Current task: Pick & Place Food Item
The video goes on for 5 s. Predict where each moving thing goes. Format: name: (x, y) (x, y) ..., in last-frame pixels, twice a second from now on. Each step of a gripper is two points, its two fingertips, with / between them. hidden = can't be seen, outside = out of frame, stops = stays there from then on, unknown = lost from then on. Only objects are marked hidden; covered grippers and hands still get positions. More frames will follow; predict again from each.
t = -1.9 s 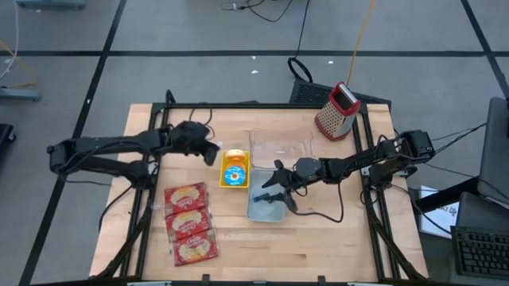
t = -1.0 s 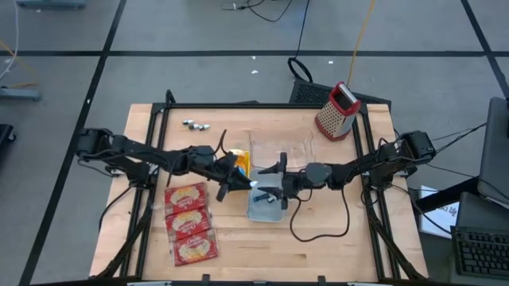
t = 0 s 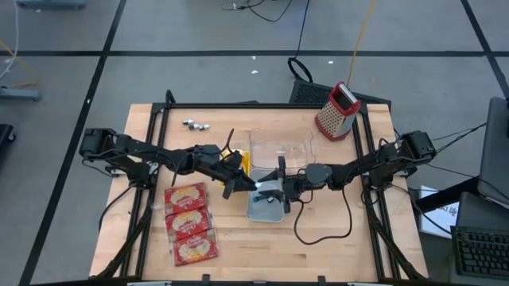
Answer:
small bottle with silver cap: (258, 185) (258, 191) (258, 196) (268, 199) (273, 196) (276, 194) stops
robot's left gripper: (258, 185)/(257, 188) (257, 186)/(257, 188) (260, 175)/(259, 181) (249, 145)/(250, 155) (224, 126)/(230, 134) (221, 130)/(227, 137) (220, 131)/(226, 139) (186, 125)/(196, 127) (181, 120)/(191, 120) (183, 123)/(193, 125) (192, 131)/(201, 133)
robot's right gripper: (258, 193)/(257, 183) (258, 190)/(257, 186) (259, 196)/(259, 194) (267, 201)/(266, 199) (276, 196)/(275, 194) (276, 196)/(275, 192) (272, 194)/(271, 187) (282, 190)/(281, 183) stops

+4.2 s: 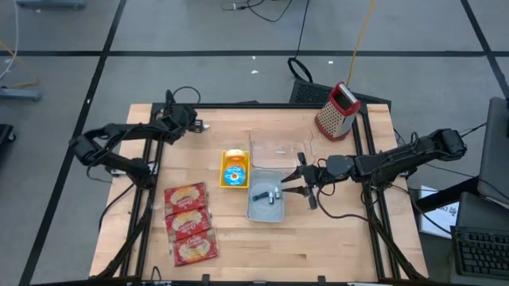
small bottle with silver cap: (204, 127) (205, 128) hidden hidden hidden hidden hidden hidden (216, 124) (239, 150) (248, 180)
robot's left gripper: (180, 119)/(191, 120) (186, 125)/(196, 127) (192, 131)/(202, 133) (200, 128)/(209, 131) (200, 127)/(210, 128) (202, 131)/(212, 132) (203, 131)/(210, 132) (206, 131)/(210, 132) (216, 127)/(219, 129) (240, 154)/(241, 157) (248, 191)/(248, 194)
robot's right gripper: (282, 189)/(280, 182) (282, 189)/(280, 182) (282, 190)/(281, 183) (282, 190)/(281, 183) (282, 190)/(281, 183) (282, 189)/(280, 183) (282, 189)/(281, 183) (282, 189)/(281, 183) (282, 190)/(281, 183) (279, 189)/(278, 182) (264, 192)/(264, 181)

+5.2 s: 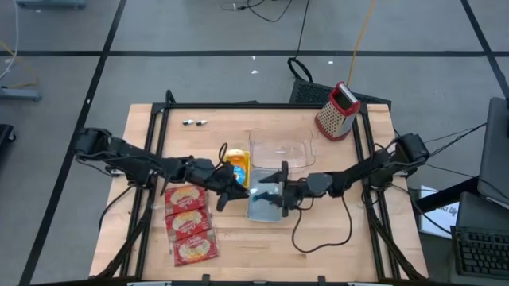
small bottle with silver cap: (251, 191) (251, 191) (252, 195) (254, 198) stops
robot's left gripper: (250, 194)/(249, 197) (250, 194)/(250, 196) (249, 199)/(249, 201) (253, 202)/(253, 204) stops
robot's right gripper: (259, 196)/(258, 182) (255, 203)/(254, 193) (256, 206)/(255, 197) (256, 202)/(254, 192) (257, 206)/(255, 199) stops

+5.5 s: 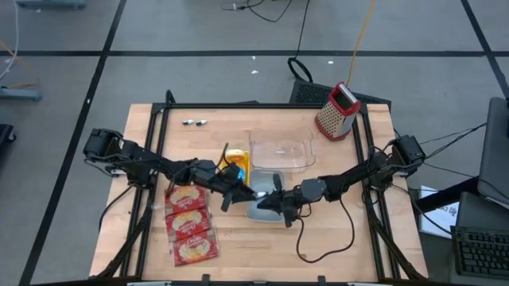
robot's left gripper: (256, 196)/(256, 200) (256, 193)/(254, 201) (224, 140)/(229, 147) (192, 124)/(200, 126) (182, 114)/(190, 116) (184, 115)/(187, 116) (185, 116)/(185, 116) (190, 117)/(190, 117) (190, 119)/(190, 119) (197, 124)/(197, 124) (191, 116)/(191, 116)
robot's right gripper: (256, 206)/(256, 206) (261, 205)/(261, 205) (274, 189)/(273, 184) (282, 183)/(281, 172) stops

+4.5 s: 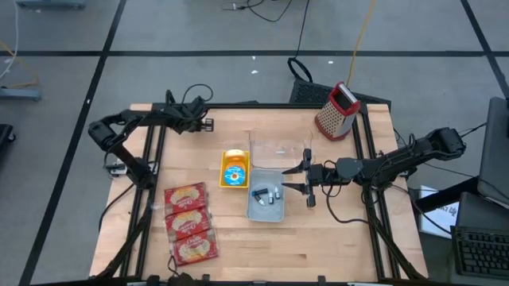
robot's left gripper: (197, 124)/(197, 124) (191, 116)/(191, 116) (191, 123)/(191, 123) (187, 123)/(187, 123) (181, 125)/(181, 125) (191, 127)/(192, 127) (192, 148)/(195, 150) (174, 147)/(185, 152) (180, 151)/(188, 155) (184, 153)/(188, 155) (189, 148)/(191, 150)

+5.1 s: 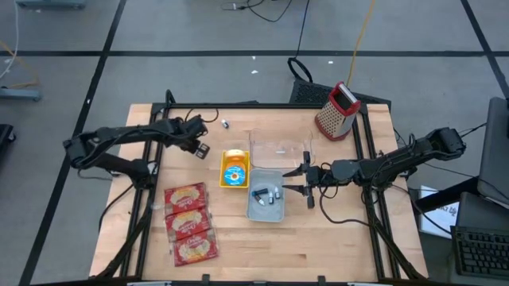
small bottle with silver cap: hidden hidden hidden (250, 174) (251, 173) (254, 181) (260, 195) (262, 202) stops
robot's left gripper: (193, 146)/(195, 148) (226, 153)/(227, 155) (248, 175)/(248, 178) (252, 176)/(251, 179) (252, 176)/(251, 180) (252, 172)/(251, 179) (250, 146)/(253, 161) (248, 140)/(252, 153) (230, 124)/(239, 131) (222, 124)/(233, 127) (222, 123)/(233, 126)
robot's right gripper: (282, 185)/(282, 177) (282, 184)/(281, 176) (271, 174)/(271, 164) (248, 181)/(247, 168) (248, 177)/(247, 172) (251, 176)/(251, 173) (259, 201)/(258, 198) (258, 206)/(257, 199) (258, 197)/(256, 186) (257, 181)/(255, 169) (257, 180)/(256, 169)

